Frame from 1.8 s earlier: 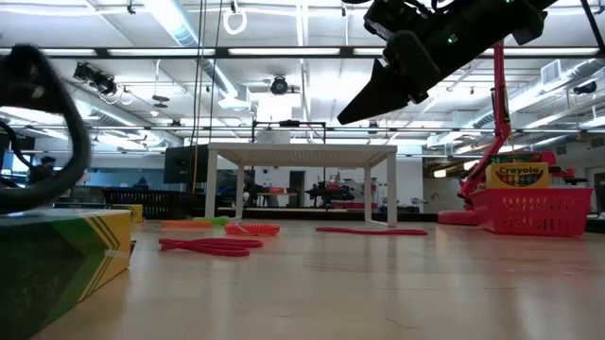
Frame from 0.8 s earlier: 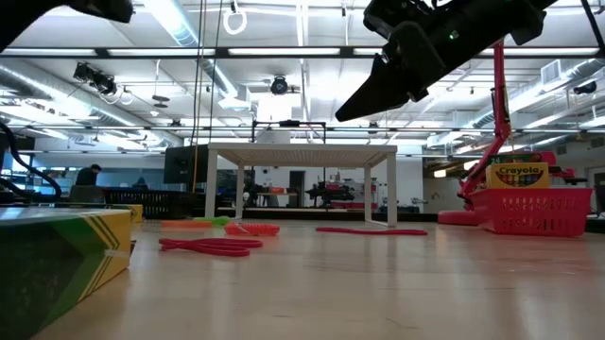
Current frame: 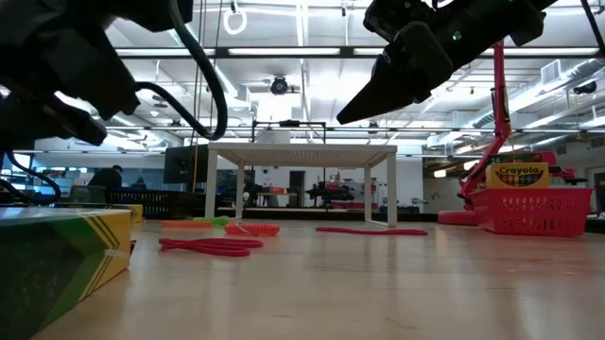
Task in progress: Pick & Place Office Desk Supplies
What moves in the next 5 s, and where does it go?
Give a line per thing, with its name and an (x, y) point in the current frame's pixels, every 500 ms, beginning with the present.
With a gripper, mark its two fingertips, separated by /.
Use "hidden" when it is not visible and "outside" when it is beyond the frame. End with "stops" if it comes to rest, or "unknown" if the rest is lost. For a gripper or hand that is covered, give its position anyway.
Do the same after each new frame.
robot's left gripper: outside outside outside outside outside outside outside outside outside (62, 64)/(62, 64) (221, 58)/(221, 57)

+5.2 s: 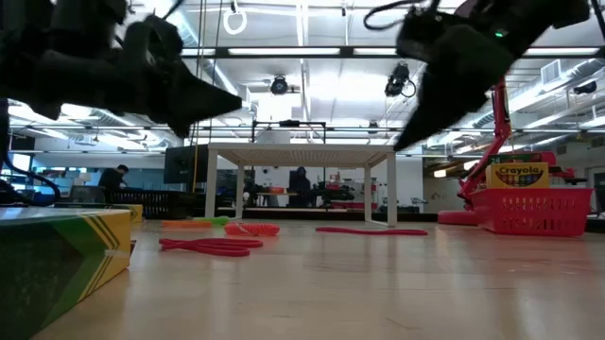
black hair tie: hidden hidden hidden hidden (450, 175) (387, 150) (369, 144) (366, 144) (285, 114) (213, 102) (171, 168)
robot's left gripper: (242, 102)/(241, 100) (289, 123)/(289, 121) (308, 162)/(309, 158) (309, 162)/(310, 159) (314, 160)/(316, 154) (322, 143)/(326, 125) (362, 154)/(376, 124) (368, 145)/(369, 142) (314, 123)/(316, 121) (199, 104)/(201, 104) (159, 163)/(161, 164)
robot's right gripper: (393, 146)/(393, 147) outside/(582, 189) outside outside (502, 185)/(500, 185) (375, 144)/(376, 144) (372, 139)/(372, 139) (368, 136)/(369, 135) (377, 102)/(383, 100) (375, 121)/(376, 121) (369, 112)/(369, 112)

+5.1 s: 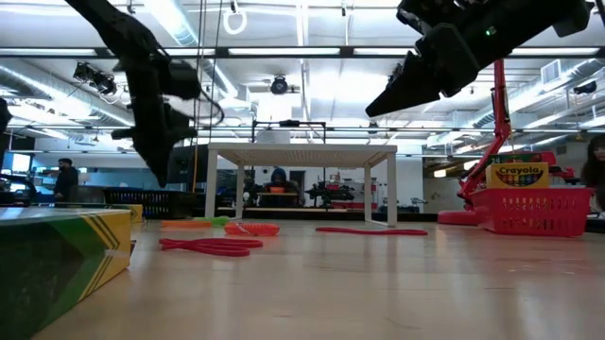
robot's left gripper: (159, 174)/(162, 175) (151, 182)/(161, 183) (184, 127)/(187, 127) (208, 102)/(209, 101) (197, 162)/(198, 161) (187, 216)/(190, 216) (186, 228)/(186, 228) (176, 188)/(176, 188) outside outside outside
robot's right gripper: (368, 112)/(368, 112) (367, 110)/(367, 110) (370, 117)/(370, 117) (372, 121)/(373, 121) (372, 122)/(372, 122) (373, 122)/(373, 122) (373, 122)/(373, 122) (373, 124)/(373, 124) stops

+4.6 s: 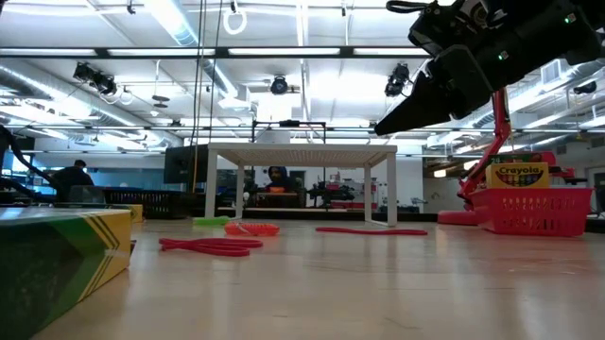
robot's right gripper: (376, 130)/(377, 130) (375, 127)/(375, 127) (375, 128)/(375, 127) (375, 128)/(375, 128) (374, 126)/(374, 126) (374, 125)/(374, 125) (374, 125)/(374, 125) (374, 125)/(374, 125) (373, 123)/(373, 123) (369, 116)/(369, 116) (367, 110)/(367, 111)

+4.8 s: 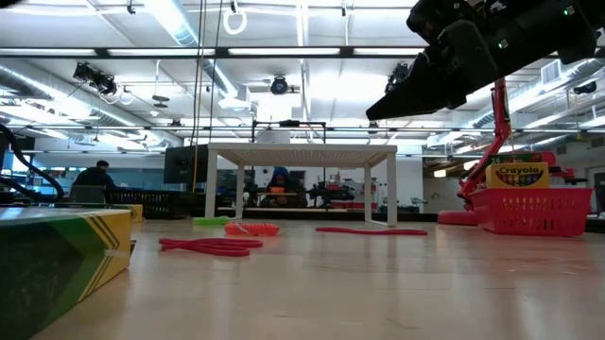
yellow rubber band: hidden hidden hidden hidden hidden hidden hidden (76, 192) (78, 177) (81, 162) hidden
red rubber band: hidden hidden hidden hidden hidden hidden hidden (64, 179) (68, 171) (72, 162) (51, 192)
robot's left gripper: outside outside (253, 83)/(254, 82) (238, 147)/(238, 146) (109, 182)/(103, 177) (60, 235)/(42, 238) (45, 243)/(42, 244) (104, 169)/(104, 168) (129, 86)/(128, 85) (95, 130)/(94, 129) (53, 181)/(46, 180)
robot's right gripper: (369, 114)/(369, 115) (366, 108)/(366, 108) (361, 102)/(361, 103) (347, 115)/(347, 116) (348, 121)/(349, 121) (348, 121)/(349, 121) (348, 121)/(349, 121) (349, 121)/(349, 121) (349, 121)/(349, 121) (347, 136)/(347, 136) (344, 133)/(345, 133)

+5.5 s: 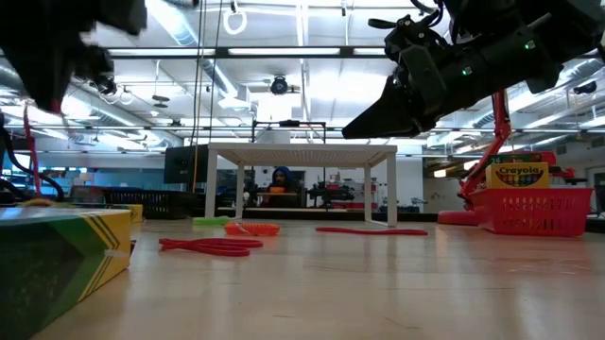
robot's left gripper: (48, 115)/(48, 115) outside outside outside outside outside outside outside outside (175, 76)/(175, 75) (238, 161)/(238, 156)
robot's right gripper: (344, 133)/(345, 133) (344, 131)/(344, 132) (343, 130)/(344, 131) (342, 127)/(342, 127) (342, 127)/(342, 127) (342, 127)/(342, 127) (341, 126)/(342, 126) (341, 126)/(342, 126) (341, 126)/(342, 126) (339, 121)/(339, 122) (344, 140)/(344, 140)

